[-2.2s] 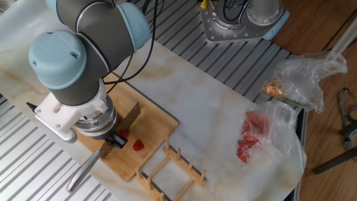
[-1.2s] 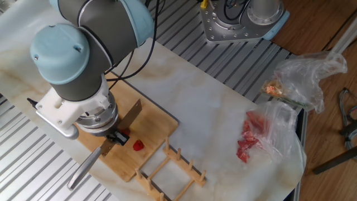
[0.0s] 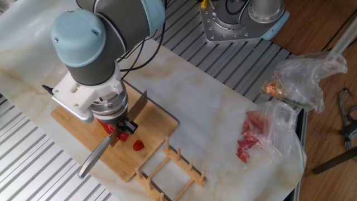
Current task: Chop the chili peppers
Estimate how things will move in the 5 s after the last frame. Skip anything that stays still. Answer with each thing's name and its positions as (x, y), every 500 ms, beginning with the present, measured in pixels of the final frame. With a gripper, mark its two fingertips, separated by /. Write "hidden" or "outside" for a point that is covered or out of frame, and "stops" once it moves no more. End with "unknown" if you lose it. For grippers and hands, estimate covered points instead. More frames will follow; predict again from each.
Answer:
steel cleaver: (115, 133) (117, 133) (117, 133) (117, 137) (117, 140) (117, 143) (113, 141) (110, 138) (105, 134) (102, 132) (102, 136)
red chili slice: (123, 136) (124, 136) (124, 136) (126, 139) (128, 143) (131, 146) (131, 143) (131, 141) stops
gripper: (121, 129)/(120, 129) (122, 129)/(122, 129) (123, 131)/(122, 130) (123, 135)/(123, 135) (123, 139)/(122, 139) (122, 139)/(122, 139) (122, 140)/(122, 140) (119, 138)/(118, 137) (111, 128)/(110, 128) (108, 128)/(108, 128) (107, 132)/(107, 132)

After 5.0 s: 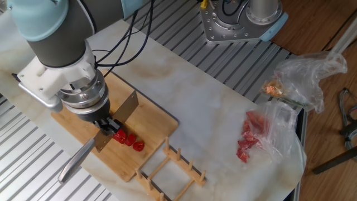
steel cleaver: (102, 136) (103, 135) (105, 133) (106, 130) (108, 126) (109, 126) (110, 127) (111, 127) (111, 128) (111, 130) (112, 131)
gripper: (107, 132)/(107, 131) (107, 132)/(107, 132) (109, 129)/(109, 129) (112, 128)/(112, 127) (114, 124)/(114, 124) (114, 123)/(113, 123) (114, 124)/(113, 124) (113, 126)/(113, 126) (113, 129)/(113, 129) (113, 132)/(113, 132) (111, 134)/(111, 134)

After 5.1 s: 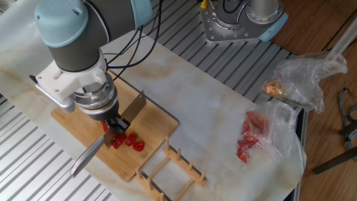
gripper: (111, 135)/(111, 135) (110, 137)/(109, 137) (113, 132)/(113, 132) (118, 126)/(118, 125) (119, 128)/(118, 127) (119, 129)/(119, 129) (120, 130)/(120, 129) (119, 130)/(119, 130) (117, 133)/(116, 133) stops

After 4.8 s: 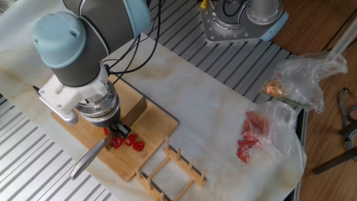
steel cleaver: (112, 136) (111, 136) (113, 139) (112, 137) (102, 131) (96, 129) (94, 130) (94, 131) (95, 132) (94, 134) (92, 135)
gripper: (117, 133)/(117, 132) (115, 132)/(115, 132) (118, 135)/(117, 134) (120, 134)/(119, 134) (111, 127)/(110, 126) (101, 124)/(101, 124) (100, 127)/(99, 127) (100, 129)/(99, 129) stops

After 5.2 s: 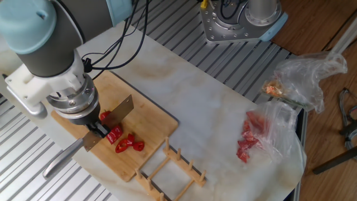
steel cleaver: (92, 136) (94, 135) (97, 135) (99, 135) stops
gripper: (98, 132)/(98, 131) (99, 131)/(99, 131) (104, 130)/(104, 130) (105, 130)/(104, 130) (104, 132)/(103, 132) (103, 135)/(103, 134) (103, 136)/(103, 135) (104, 137)/(104, 137) (104, 137)/(104, 136) (106, 135)/(106, 135) (107, 134)/(106, 134)

